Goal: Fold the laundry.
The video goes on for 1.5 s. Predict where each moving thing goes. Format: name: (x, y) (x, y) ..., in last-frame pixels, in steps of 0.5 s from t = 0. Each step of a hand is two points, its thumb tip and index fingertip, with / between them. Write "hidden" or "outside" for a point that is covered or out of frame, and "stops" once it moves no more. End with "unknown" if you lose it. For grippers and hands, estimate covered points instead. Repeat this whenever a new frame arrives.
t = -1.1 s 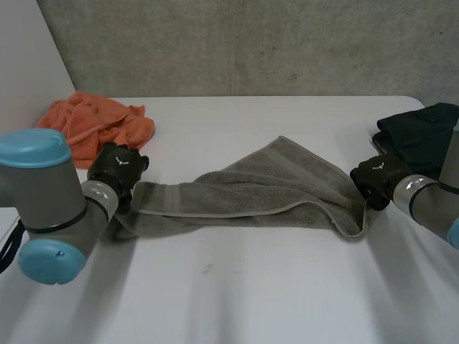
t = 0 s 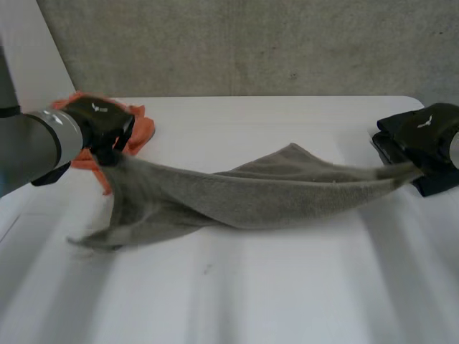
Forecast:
gray towel: (228, 196) (216, 140) (244, 91) (258, 171)
left black-gloved robot hand: (109, 162)/(118, 152) (118, 72)/(125, 62) (103, 84)/(109, 74) (123, 219)/(133, 205)
right black-gloved robot hand: (423, 171)/(412, 161) (394, 84)/(387, 73) (403, 76)/(397, 64) (399, 208)/(386, 195)

